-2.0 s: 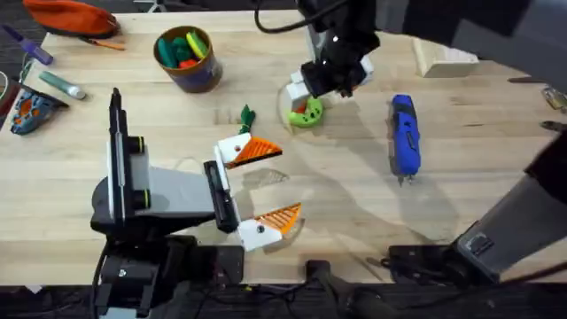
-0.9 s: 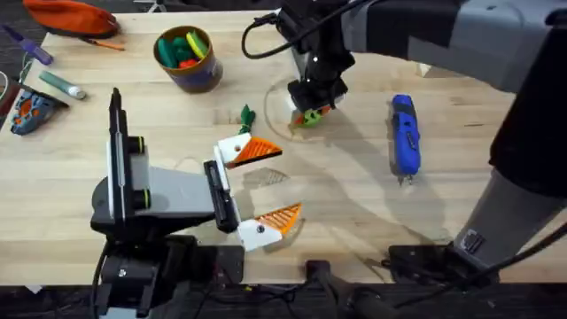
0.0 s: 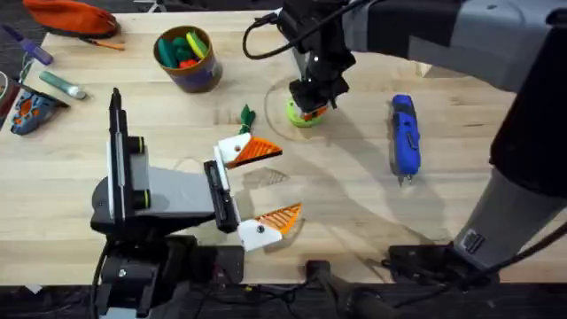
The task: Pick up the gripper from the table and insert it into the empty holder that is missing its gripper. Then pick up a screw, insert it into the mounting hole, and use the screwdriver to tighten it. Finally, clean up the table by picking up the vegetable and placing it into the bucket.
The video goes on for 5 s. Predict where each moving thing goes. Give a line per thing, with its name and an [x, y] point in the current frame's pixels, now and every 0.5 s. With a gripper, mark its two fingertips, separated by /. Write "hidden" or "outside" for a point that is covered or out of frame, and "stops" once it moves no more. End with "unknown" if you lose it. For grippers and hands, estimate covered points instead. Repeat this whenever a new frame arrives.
small black screw: [308, 120] [308, 120] [308, 120] [307, 118] [304, 113] [312, 97] [324, 91] [330, 87] [326, 85] hidden hidden
right gripper: [305, 120]/[309, 119] [305, 119]/[309, 118] [305, 119]/[309, 118] [304, 116]/[308, 116] [300, 111]/[305, 111] [308, 95]/[312, 95] [321, 88]/[325, 88] [328, 84]/[332, 85] [311, 90]/[316, 91] [276, 115]/[281, 116] [249, 136]/[253, 136]

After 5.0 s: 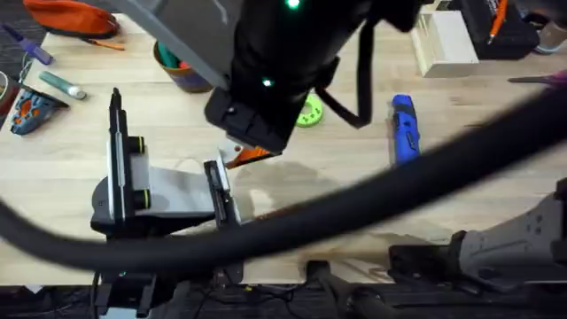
right gripper: [249, 136]/[253, 136] [238, 136]/[243, 136] [234, 138]/[238, 139] [235, 140]/[239, 141] [235, 142]/[240, 143] [234, 144]/[239, 145] stops

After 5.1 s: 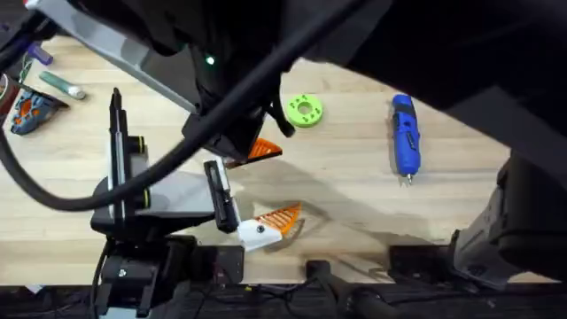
right gripper: [236, 147]/[240, 148] [236, 148]/[240, 147] [236, 148]/[240, 147] [236, 149]/[240, 148] [234, 156]/[249, 138] [233, 164]/[258, 128] [239, 156]/[273, 108] [257, 127]/[296, 74] [287, 96]/[334, 44] [365, 72]/[427, 46] [428, 86]/[494, 89]

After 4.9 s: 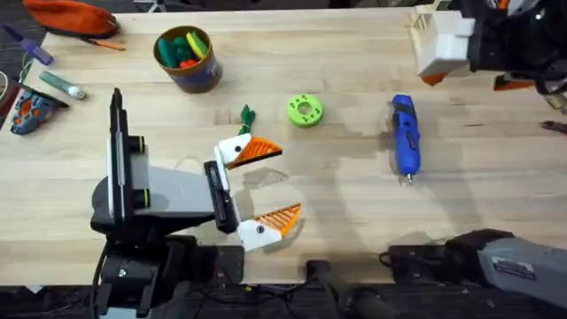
small black screw: [237, 149] [237, 149] [237, 149] [240, 158] [243, 167] [245, 175] stops
left gripper: [282, 152]/[300, 204] [282, 152]/[300, 204] [282, 152]/[300, 204] [285, 160]/[297, 195] [288, 167]/[294, 186] [291, 175]/[291, 177] stops
right gripper: [429, 85]/[494, 89] [427, 88]/[493, 92] [424, 91]/[492, 95] [418, 92]/[483, 97] [412, 92]/[473, 98] [406, 93]/[464, 100] [397, 108]/[450, 110] [389, 117]/[438, 118] [382, 123]/[427, 124] [378, 129]/[423, 130] [377, 130]/[423, 131]

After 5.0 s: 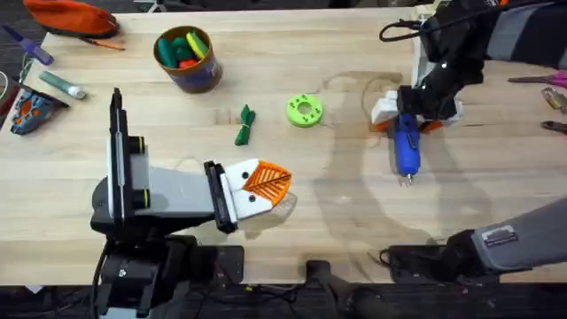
blue electric screwdriver: [406, 136] [407, 136] [406, 136] [414, 122] [437, 61] [433, 21] [404, 35] [312, 33] [284, 50] [296, 56] [285, 66]
right gripper: [377, 130]/[423, 131] [388, 130]/[419, 129] [391, 129]/[418, 129] [398, 116]/[425, 117] [421, 49]/[449, 55] [421, 8]/[459, 9] [396, 0]/[411, 20] [295, 6]/[301, 36] [260, 27]/[271, 67] [272, 26]/[283, 67] [258, 40]/[271, 80]

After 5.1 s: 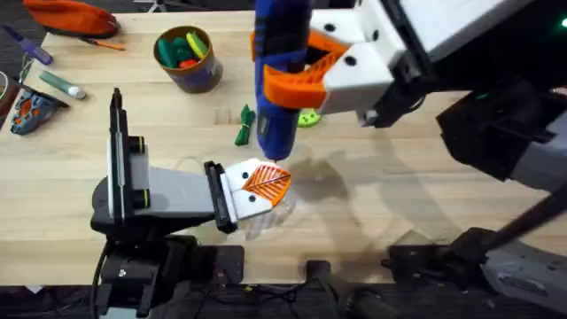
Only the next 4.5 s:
blue electric screwdriver: [281, 68] [255, 79] [232, 88] [225, 94] [217, 99] [215, 100] [213, 100] [213, 103] [212, 102] [207, 85]
right gripper: [253, 44]/[267, 84] [239, 59]/[245, 105] [226, 72]/[226, 123] [219, 78]/[218, 130] [213, 84]/[210, 137] [210, 83]/[207, 136] [207, 82]/[205, 136] [207, 84]/[205, 137] [206, 83]/[203, 135] [201, 68]/[198, 121]

